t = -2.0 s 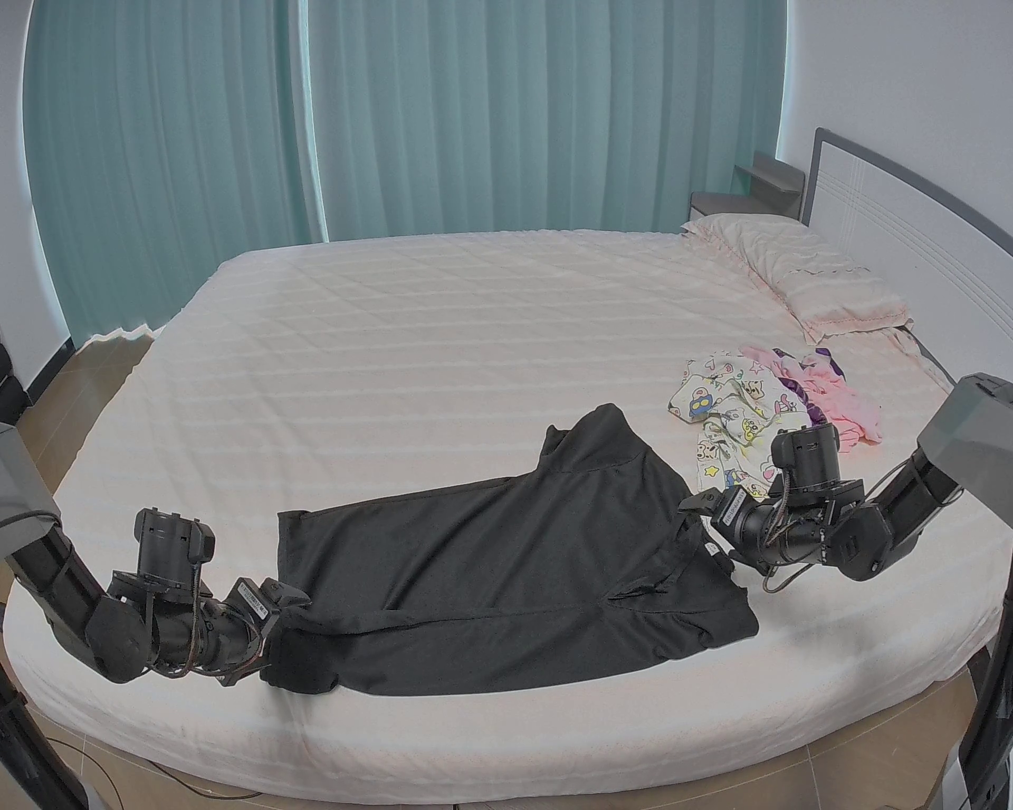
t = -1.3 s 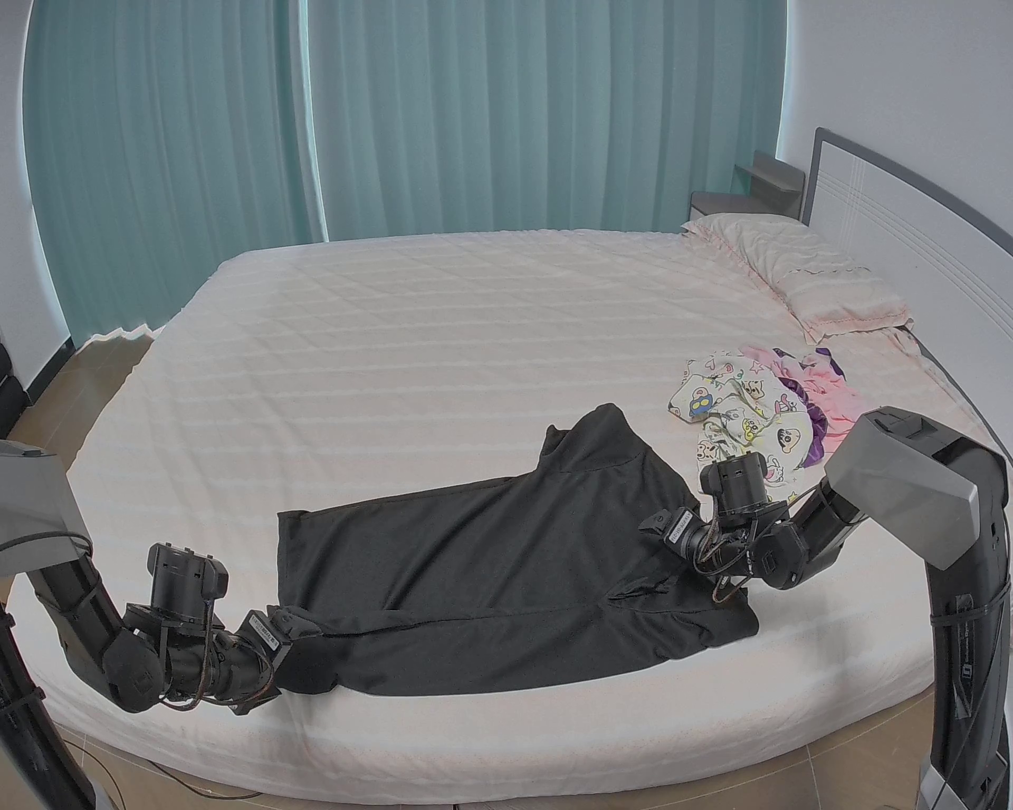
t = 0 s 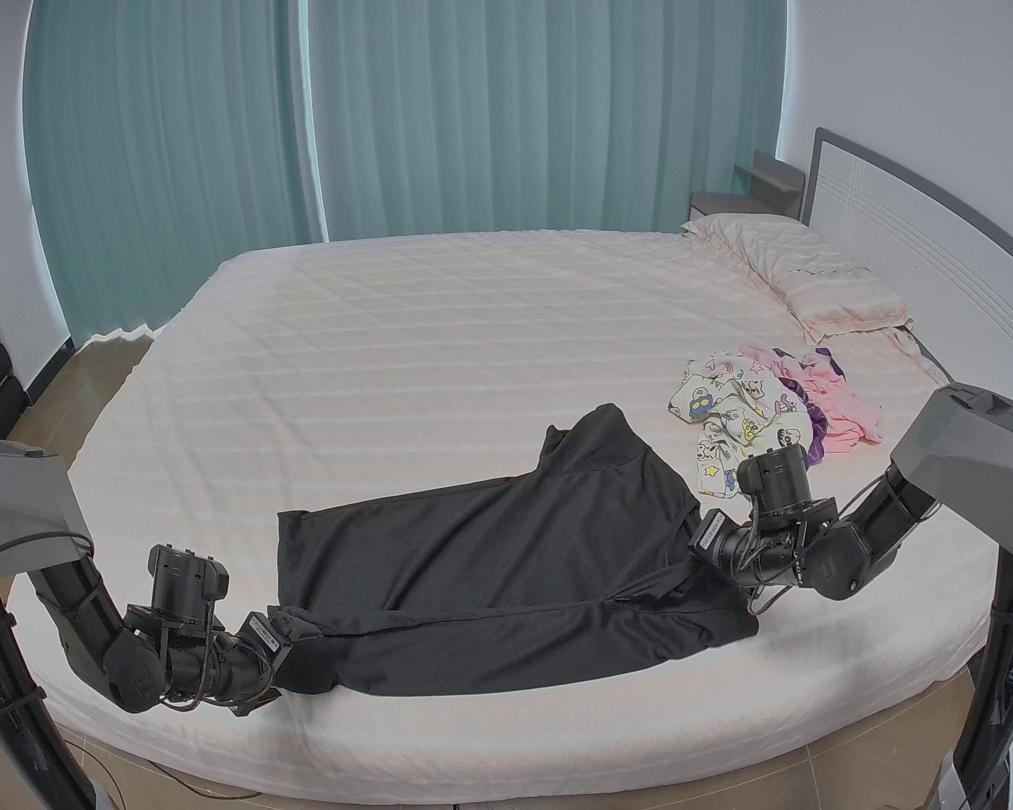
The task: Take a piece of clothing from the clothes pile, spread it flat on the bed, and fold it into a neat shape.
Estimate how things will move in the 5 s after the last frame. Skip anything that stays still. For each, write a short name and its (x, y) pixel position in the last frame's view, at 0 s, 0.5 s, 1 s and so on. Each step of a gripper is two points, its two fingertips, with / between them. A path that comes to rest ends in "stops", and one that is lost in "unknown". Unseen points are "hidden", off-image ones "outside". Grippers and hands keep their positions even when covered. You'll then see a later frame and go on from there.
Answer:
robot's right gripper: (694, 551)/(697, 553) (685, 609)/(708, 622) (690, 582)/(745, 621) (689, 575)/(737, 617) (701, 592)/(703, 595) (718, 598)/(723, 603) (674, 564)/(720, 599) (696, 594)/(699, 596) (718, 609)/(721, 610) (724, 633)/(741, 644) (723, 599)/(768, 628)

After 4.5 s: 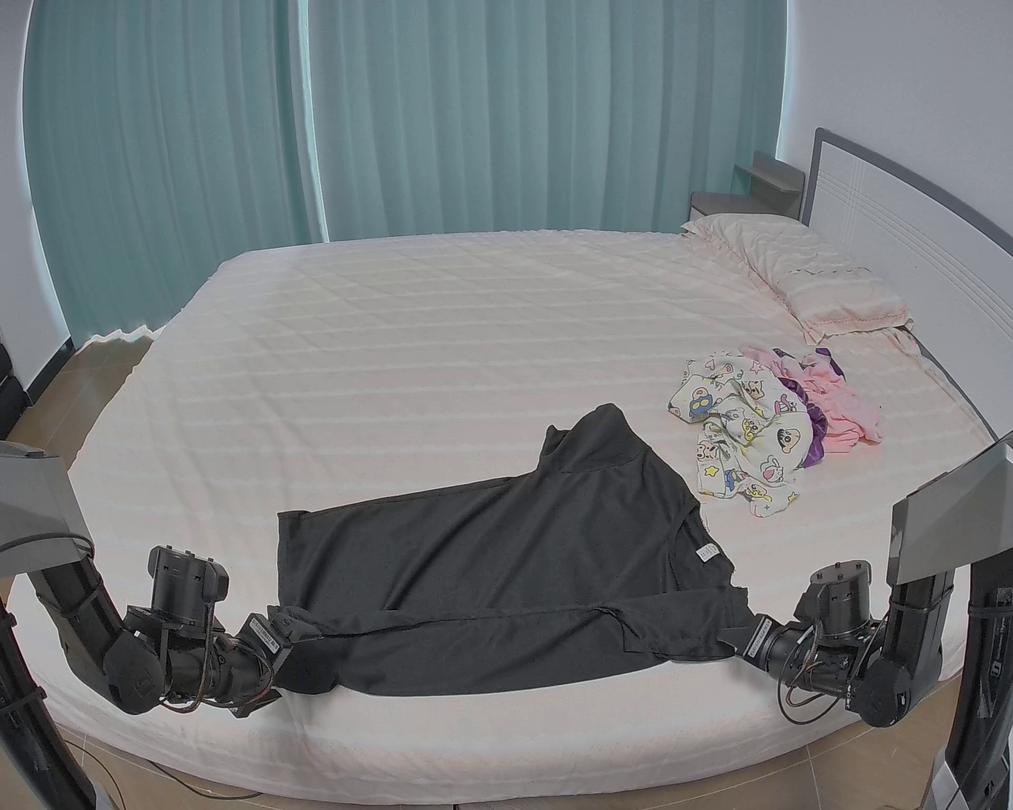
black T-shirt: (527, 577) (527, 577) (527, 577) (527, 588) (526, 613) stops
robot's left gripper: (279, 693)/(318, 636) (279, 693)/(318, 636) (278, 687)/(316, 630) (264, 662)/(302, 605) (258, 677)/(305, 631) (265, 668)/(299, 638) (262, 645)/(265, 643) stops
robot's right gripper: (724, 633)/(741, 644) (723, 599)/(768, 628) (699, 589)/(747, 598) (715, 575)/(759, 590) (719, 582)/(763, 597) (717, 583)/(761, 597) (717, 584)/(762, 598) (701, 587)/(743, 597) (701, 602)/(745, 605) (710, 625)/(749, 624) (739, 620)/(742, 619)

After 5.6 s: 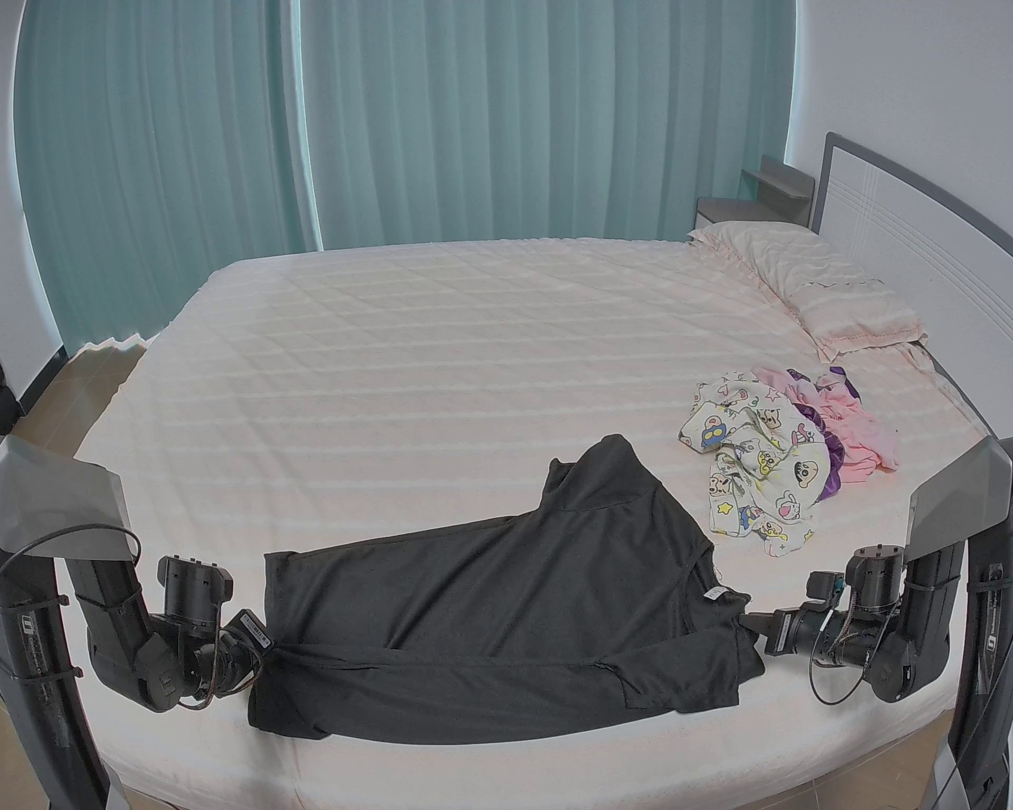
robot's left gripper: (259, 648)/(261, 646) (259, 650)/(261, 647) (259, 649)/(261, 647) (259, 649)/(261, 647) (259, 649)/(261, 647) (258, 649)/(260, 647) (244, 658)/(247, 656) (246, 694)/(249, 693) (227, 748)/(231, 748) (230, 730)/(235, 729) (223, 672)/(226, 670)
robot's right gripper: (743, 615)/(750, 615) (723, 623)/(762, 626) (708, 636)/(748, 637) (718, 631)/(758, 631) (707, 639)/(747, 639) (731, 639)/(733, 639) (742, 623)/(744, 623) (752, 626)/(755, 626) (761, 628)/(764, 628) (773, 635)/(776, 635) (763, 605)/(766, 604)

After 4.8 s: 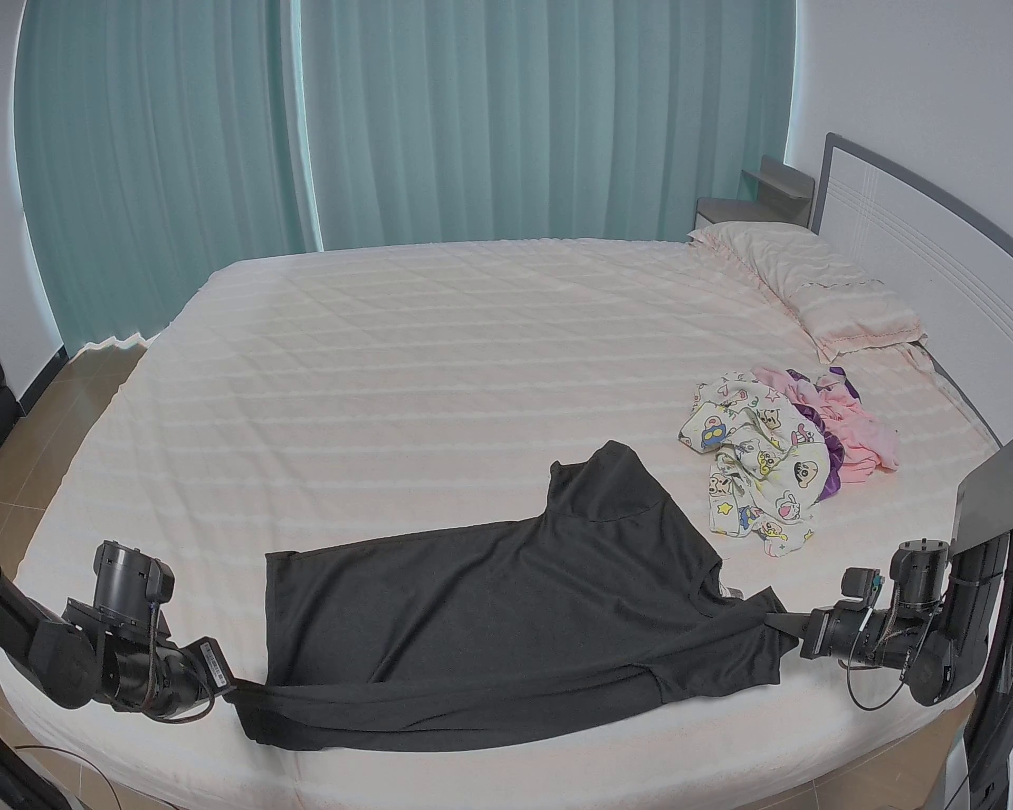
black T-shirt: (530, 622) (523, 617) (516, 612) (516, 612) (516, 621) (516, 635) (492, 640) (486, 641) stops
robot's left gripper: (223, 687)/(226, 686) (235, 666)/(238, 664) (251, 658)/(254, 656) (232, 672)/(282, 631) (231, 670)/(275, 619) (232, 668)/(274, 616) (233, 663)/(274, 610) (205, 594)/(253, 551) (215, 571)/(265, 540) (225, 586)/(275, 562) (235, 561)/(238, 559)
robot's right gripper: (770, 616)/(772, 616) (753, 593)/(756, 593) (738, 584)/(741, 584) (727, 578)/(764, 586) (755, 549)/(783, 580) (753, 555)/(782, 586) (745, 564)/(775, 593) (739, 572)/(771, 601) (732, 580)/(765, 606) (725, 586)/(759, 611) (693, 557)/(730, 580)

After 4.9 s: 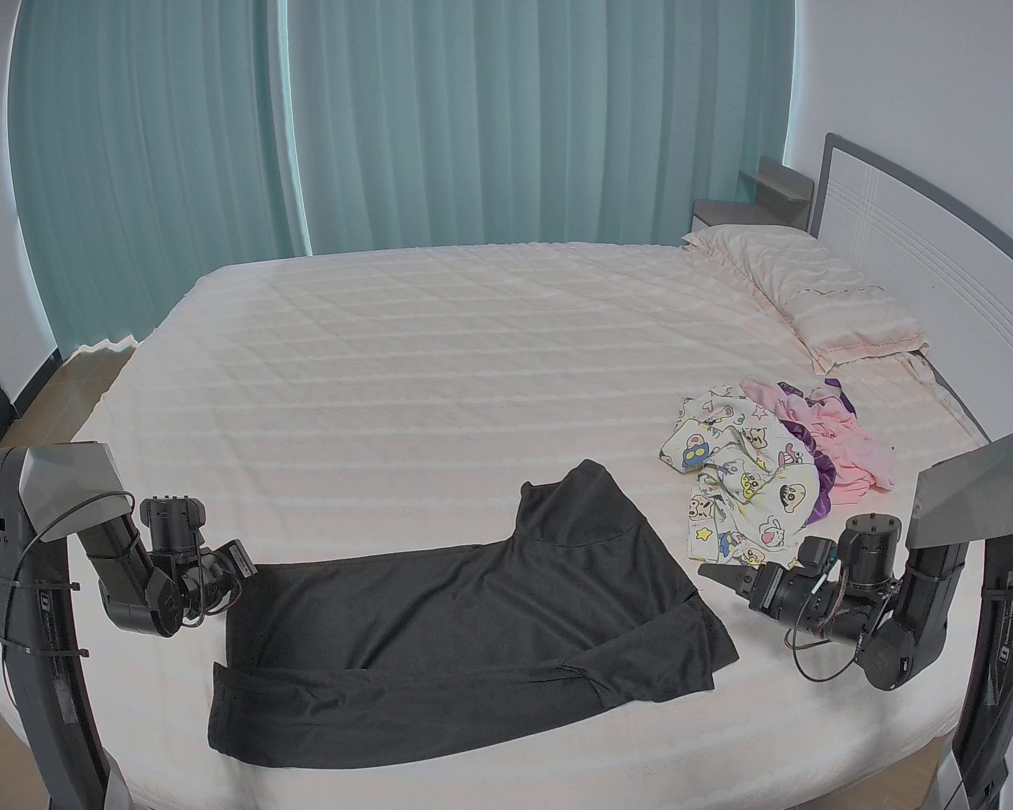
black T-shirt: (484, 639) (478, 634) (475, 631) (475, 631) (475, 631) (475, 626) (475, 626) (476, 630) (476, 641) (474, 658) (473, 666)
robot's left gripper: (237, 565)/(241, 563) (224, 541)/(227, 539) (217, 533)/(220, 531) (218, 535)/(221, 533) (218, 537)/(221, 534) (211, 532)/(214, 529) (205, 531)/(208, 528) (208, 538)/(211, 535) (206, 560)/(210, 558) (206, 606)/(210, 605) (214, 657)/(219, 657)
robot's right gripper: (704, 568)/(739, 590) (651, 491)/(697, 518) (610, 477)/(663, 491) (585, 479)/(637, 488) (614, 481)/(618, 482) (625, 457)/(628, 457) (626, 453)/(629, 454) (643, 476)/(646, 477) (657, 495)/(660, 495) (673, 543)/(677, 543) (684, 588)/(687, 588)

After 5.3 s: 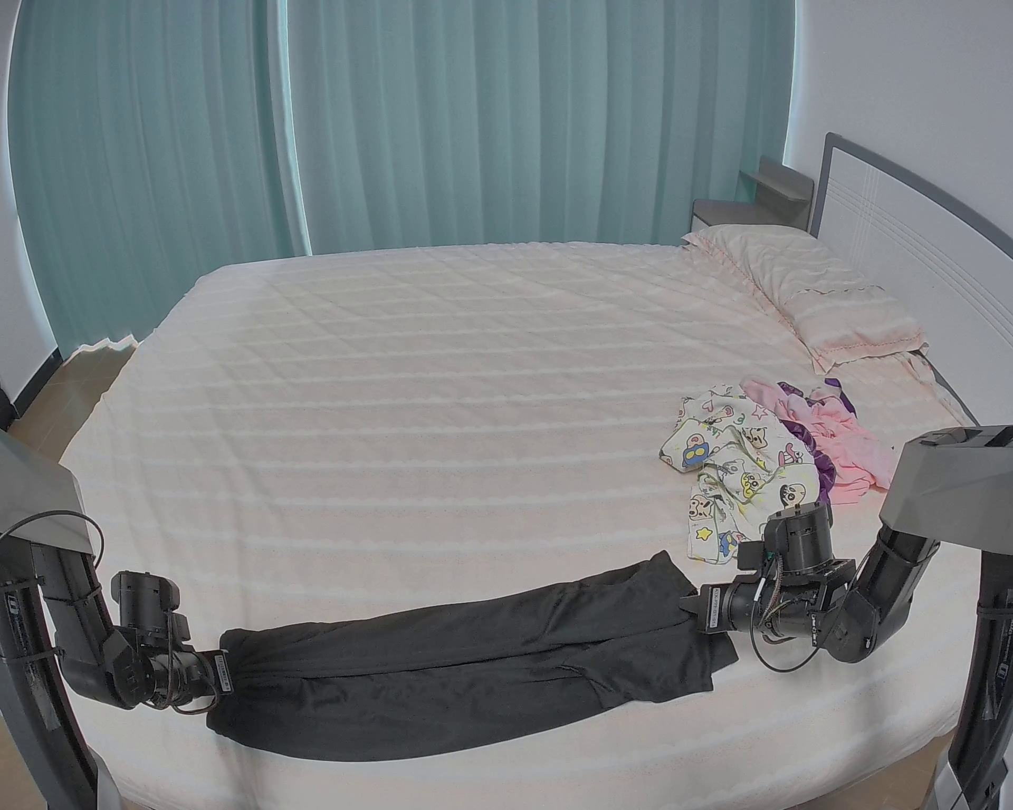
robot's left gripper: (219, 673)/(224, 673) (192, 675)/(251, 665) (195, 652)/(230, 608) (220, 661)/(251, 612) (221, 663)/(252, 614) stops
robot's right gripper: (684, 599)/(691, 598) (666, 576)/(723, 576) (634, 547)/(691, 556) (609, 561)/(667, 567) (644, 565)/(647, 566) (645, 544)/(648, 545) (624, 540)/(681, 543) (559, 561)/(622, 554) (536, 588)/(599, 571) (564, 573)/(568, 572) (544, 560)/(548, 559)

